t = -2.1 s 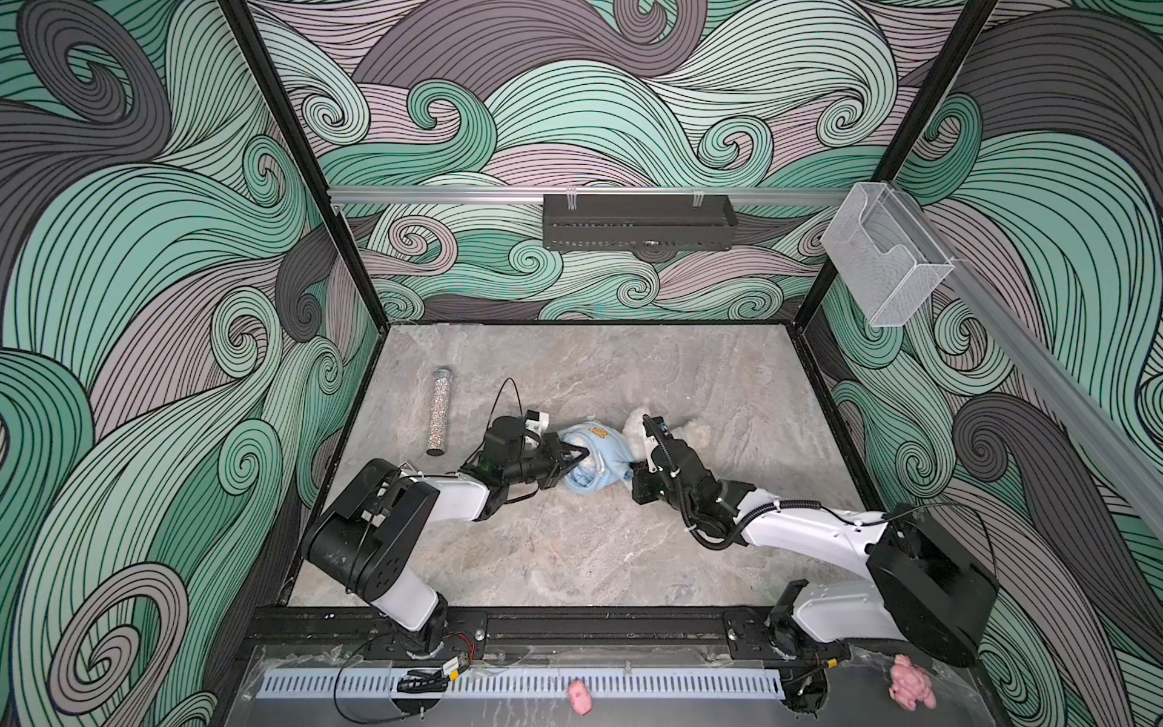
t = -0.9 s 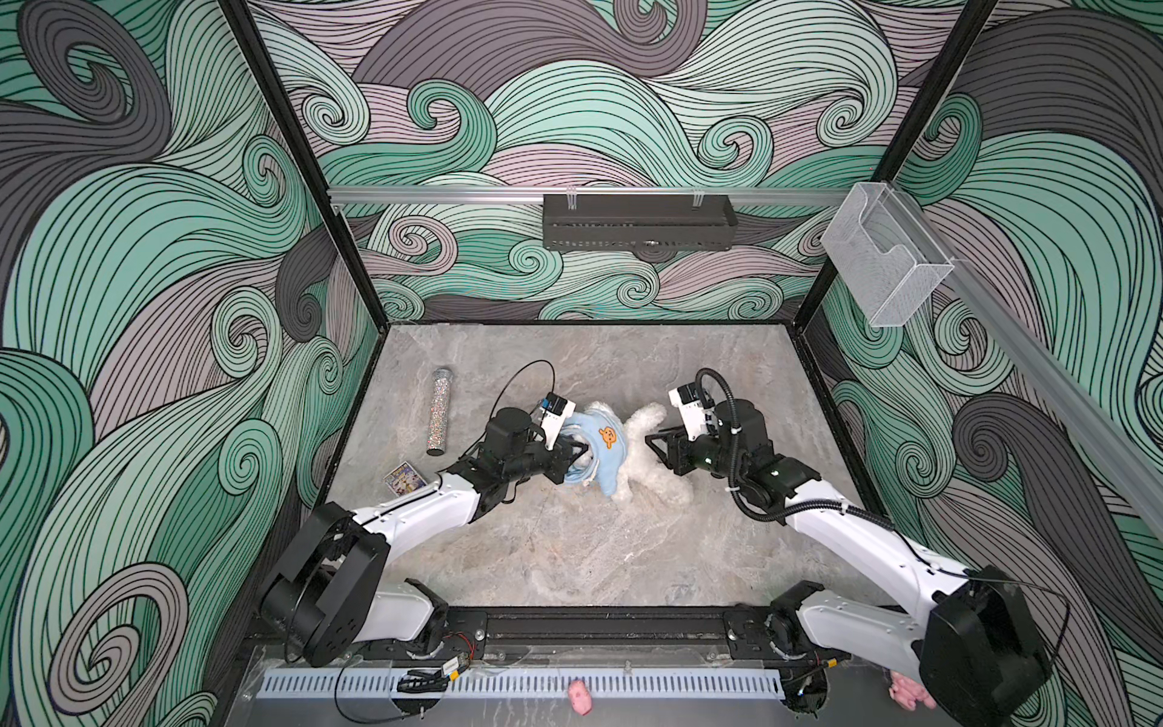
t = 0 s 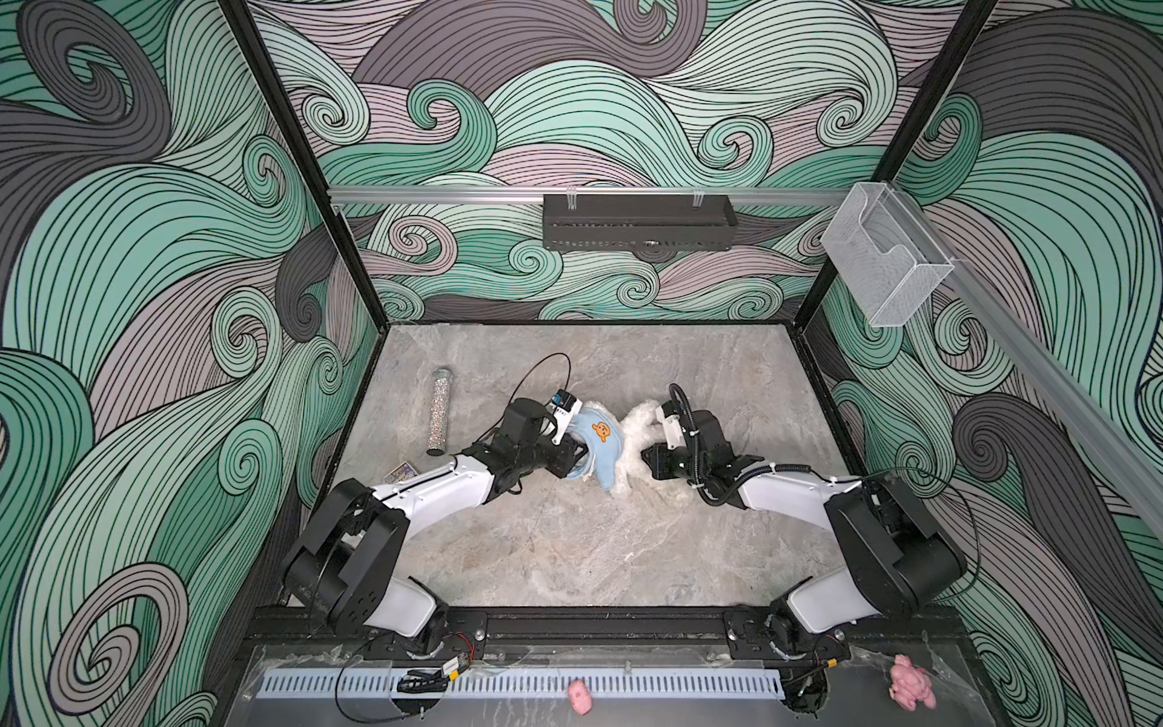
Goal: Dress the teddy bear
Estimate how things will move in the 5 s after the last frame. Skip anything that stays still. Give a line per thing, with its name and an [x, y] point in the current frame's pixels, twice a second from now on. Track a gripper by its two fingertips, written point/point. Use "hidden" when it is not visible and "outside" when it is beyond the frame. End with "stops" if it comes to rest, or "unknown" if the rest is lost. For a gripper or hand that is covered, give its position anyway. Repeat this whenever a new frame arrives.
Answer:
white teddy bear: [627, 445] [625, 445] [624, 445] [623, 445] [632, 442] [642, 456] [642, 457] [642, 458] [642, 461] [640, 474] [624, 467]
robot's left gripper: [577, 442]/[588, 449] [568, 446]/[581, 451] [572, 451]/[586, 454] [574, 443]/[590, 445] [592, 433]/[593, 434] [604, 433]/[604, 433] [606, 437]/[606, 438] [607, 441]/[607, 441] [605, 446]/[605, 447] [588, 446]/[589, 447] [572, 432]/[573, 432]
robot's right gripper: [642, 455]/[646, 455] [641, 454]/[645, 453] [641, 454]/[645, 453] [640, 453]/[643, 453] [644, 452]/[649, 451] [628, 431]/[637, 426] [625, 429]/[632, 425] [622, 419]/[628, 415] [644, 407]/[645, 407] [661, 440]/[661, 440] [628, 421]/[640, 417]

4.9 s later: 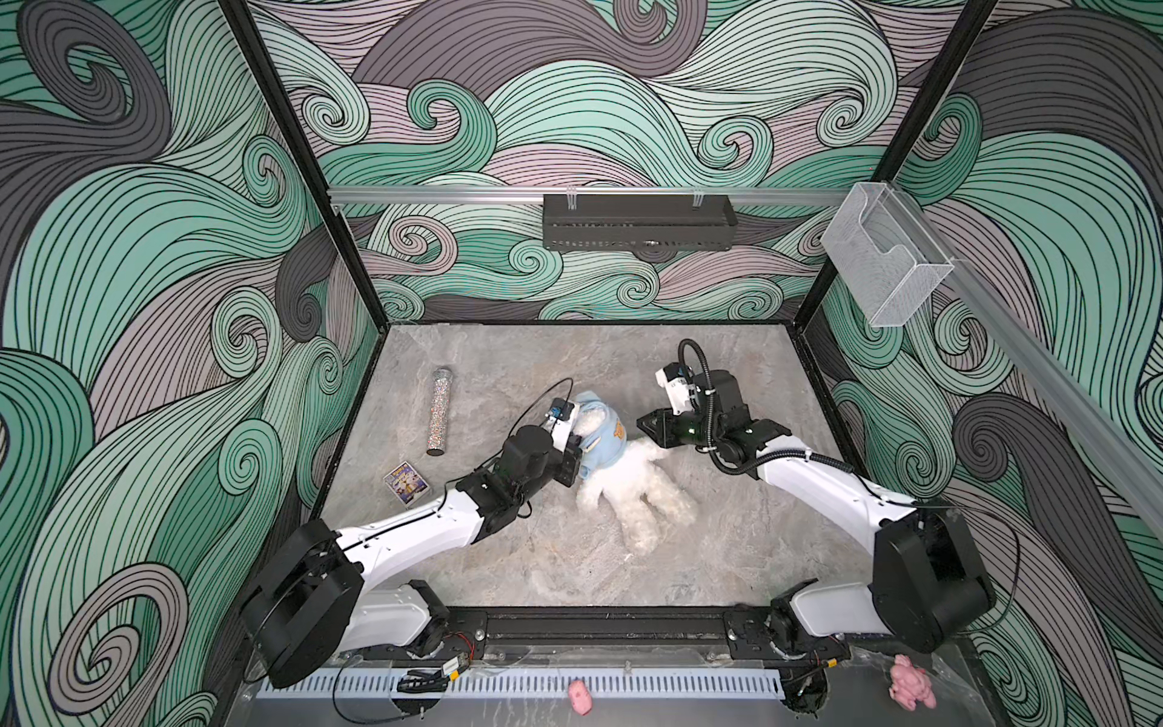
white teddy bear: [627, 473] [611, 447] [609, 447] [606, 442] [605, 438] [613, 441] stops
light blue hoodie: [598, 434] [580, 447] [578, 452] [579, 448] [583, 442] stops
robot's right gripper: [637, 423]/[644, 422] [601, 486]/[611, 476] [587, 479]/[594, 474] [589, 469]/[595, 467] [594, 457]/[594, 457] [630, 454]/[630, 454] [608, 479]/[615, 474] [599, 466]/[601, 465] stops

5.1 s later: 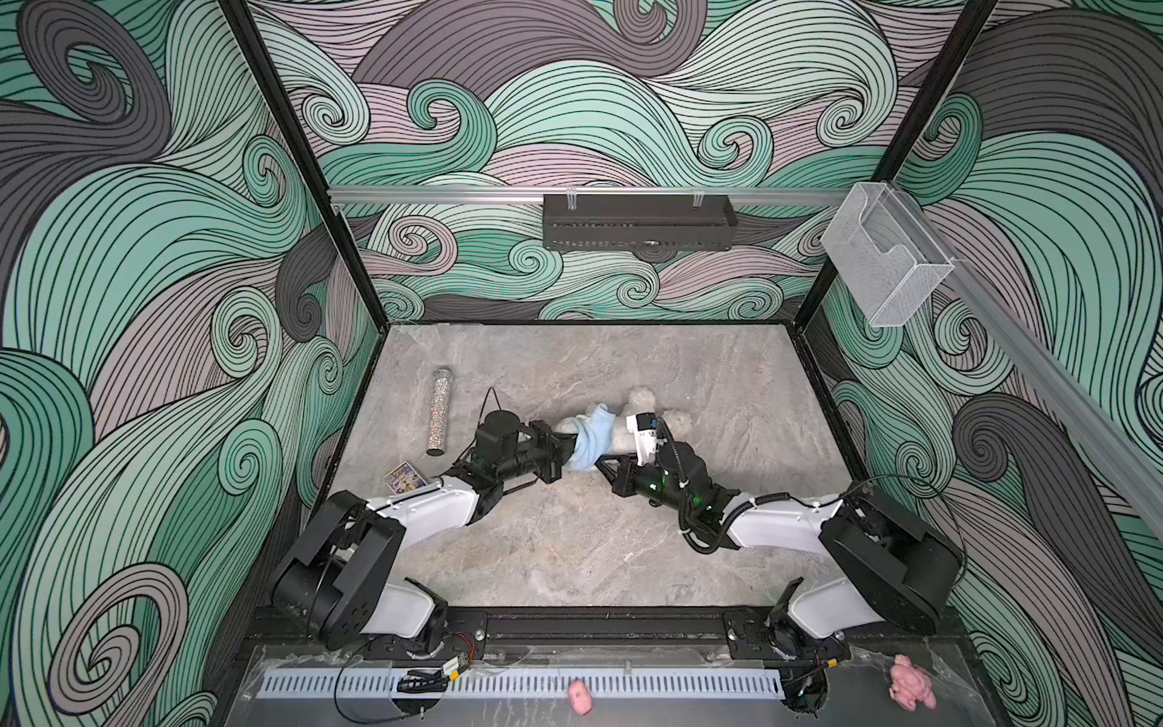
robot's left gripper: [585, 441]/[585, 440] [582, 448]/[582, 448] [575, 454]/[575, 454] [582, 442]/[582, 442] [585, 435]/[585, 435] [575, 458]/[584, 456] [562, 452]/[575, 445] [558, 434]/[573, 430] [569, 432]/[583, 432] [580, 442]/[581, 441] [591, 447]/[592, 448]
robot's right gripper: [595, 459]/[596, 459] [621, 457]/[621, 457] [640, 464]/[641, 464] [651, 456]/[651, 456] [645, 439]/[655, 434] [635, 437]/[639, 437] [638, 440]/[639, 439] [639, 441]/[640, 441] [639, 441]/[639, 441] [638, 441]/[645, 439] [614, 439]/[627, 433]

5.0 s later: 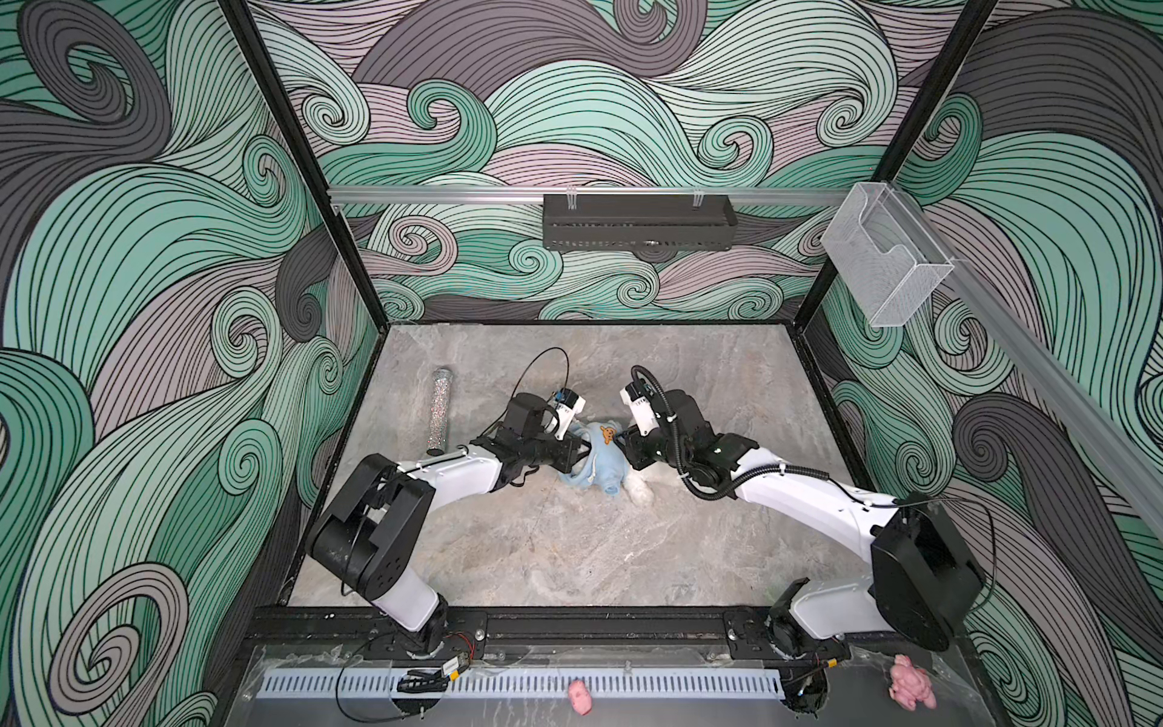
robot's left gripper: [591, 447]/[592, 448] [591, 448]/[592, 448] [579, 441]/[580, 441] [573, 451]/[573, 451] [577, 449]/[577, 448] [578, 428]/[579, 428] [584, 429]/[584, 430] [583, 432]/[583, 433] [554, 427]/[555, 427] [553, 441]/[554, 441] [563, 457]/[579, 457]
robot's right gripper: [614, 439]/[627, 433] [617, 443]/[626, 439] [628, 440]/[628, 440] [630, 477]/[630, 477] [639, 482]/[639, 482] [630, 435]/[641, 431] [619, 421]/[627, 420] [615, 426]/[615, 426] [631, 435]/[631, 435] stops

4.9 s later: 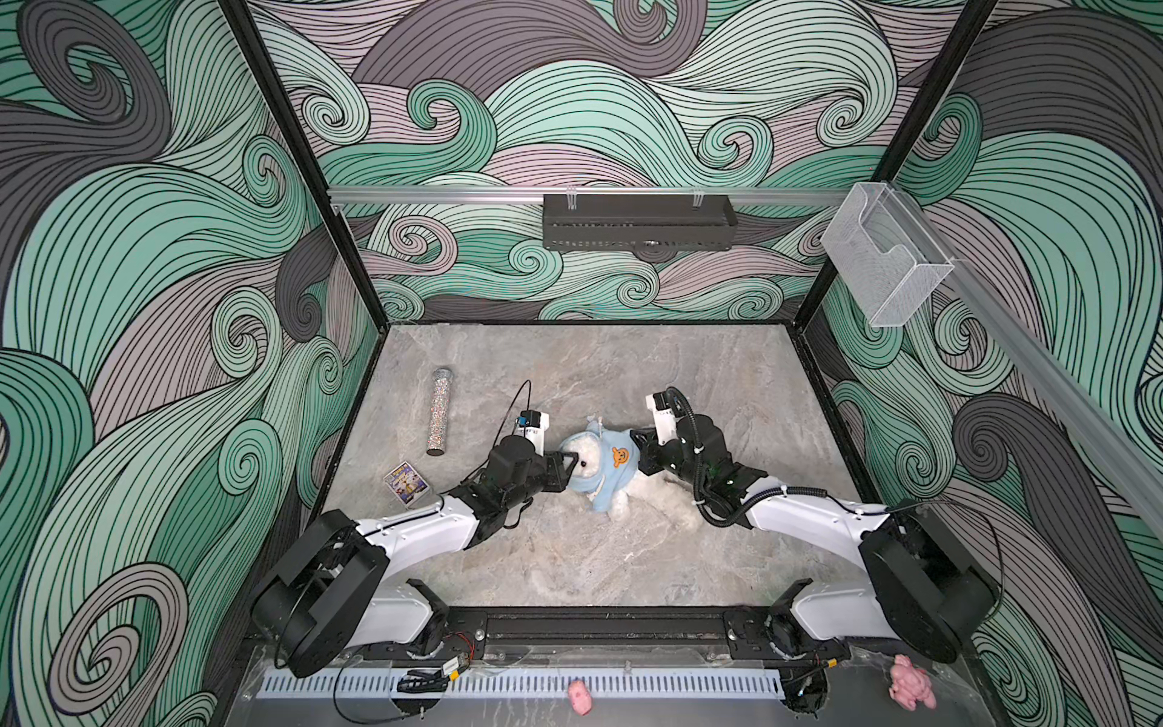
robot's left gripper: [565, 456]/[576, 456] [562, 447]/[584, 443] [572, 445]/[594, 441] [583, 440]/[606, 434] [598, 433]/[599, 433] [573, 419]/[575, 419] [562, 427]/[563, 427] [560, 431]/[561, 430] [561, 422]/[563, 421] [577, 463]/[588, 461] [576, 460]/[595, 455]

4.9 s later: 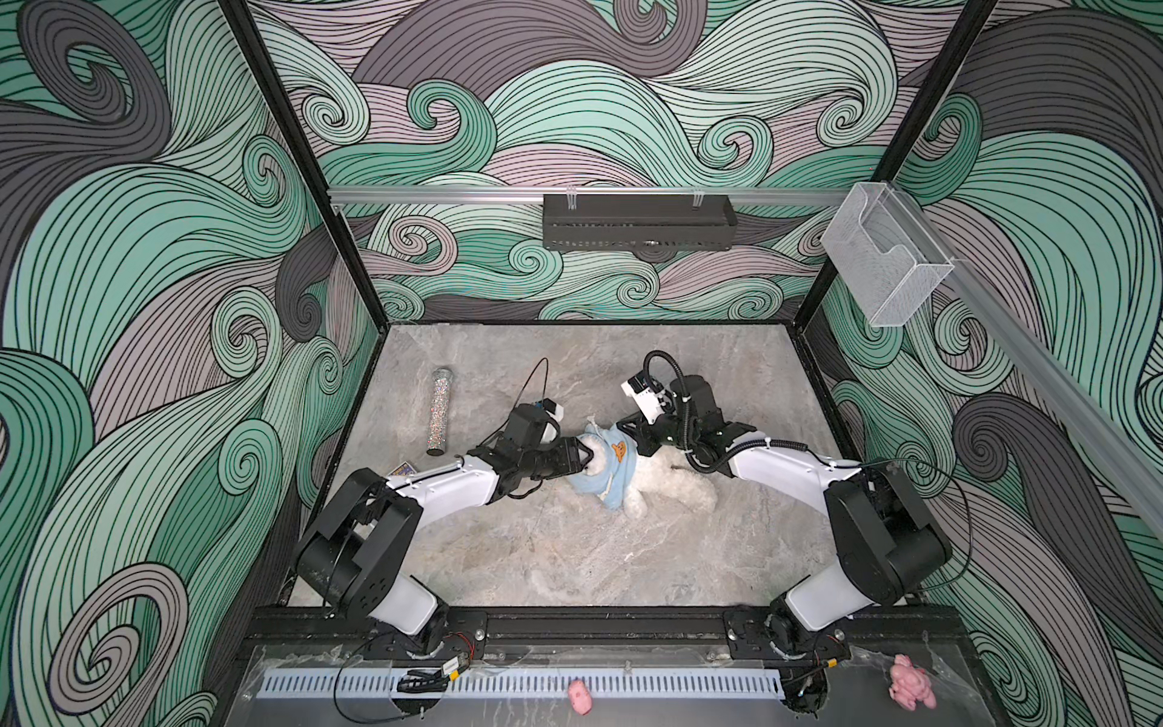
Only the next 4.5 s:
white teddy bear: [640, 471] [642, 469] [630, 458] [620, 454] [606, 449] [600, 435] [603, 439] [607, 447] [614, 428] [619, 423]
light blue hoodie: [605, 463] [605, 462] [605, 451] [604, 447] [578, 451] [569, 447] [574, 451] [580, 458] [593, 455] [604, 457]
robot's left gripper: [576, 461]/[594, 456] [583, 456]/[598, 452] [579, 437]/[580, 437] [570, 443]/[571, 442] [555, 451]/[556, 450] [549, 445]/[549, 444] [564, 455]/[564, 454] stops
robot's right gripper: [619, 424]/[619, 424] [612, 428]/[612, 428] [642, 423]/[642, 423] [655, 433]/[655, 433] [631, 413]/[643, 408] [615, 467]/[627, 457] [611, 477]/[616, 472] [602, 471]/[604, 470] [642, 453]/[642, 453] [664, 447]/[664, 447]

